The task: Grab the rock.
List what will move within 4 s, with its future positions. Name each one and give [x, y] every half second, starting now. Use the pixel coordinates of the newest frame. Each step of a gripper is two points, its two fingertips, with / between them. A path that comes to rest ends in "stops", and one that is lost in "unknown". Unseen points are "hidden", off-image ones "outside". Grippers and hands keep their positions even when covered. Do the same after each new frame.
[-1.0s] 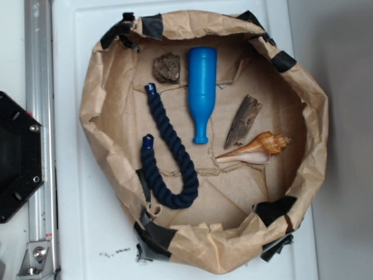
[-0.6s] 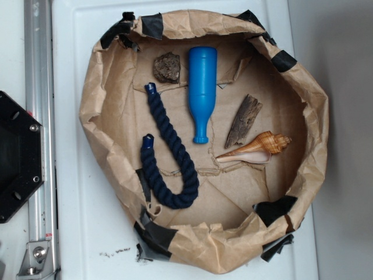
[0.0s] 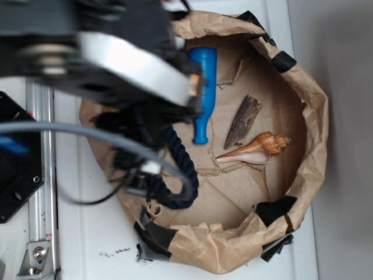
robot's right gripper: [172, 86]/[156, 161] [196, 86]/[176, 140] [188, 40]/[173, 92] [187, 37]/[172, 89] [186, 39]/[175, 91] [182, 40]/[180, 92] [184, 43]/[184, 92] [177, 46]/[175, 86] [181, 55]/[176, 100]

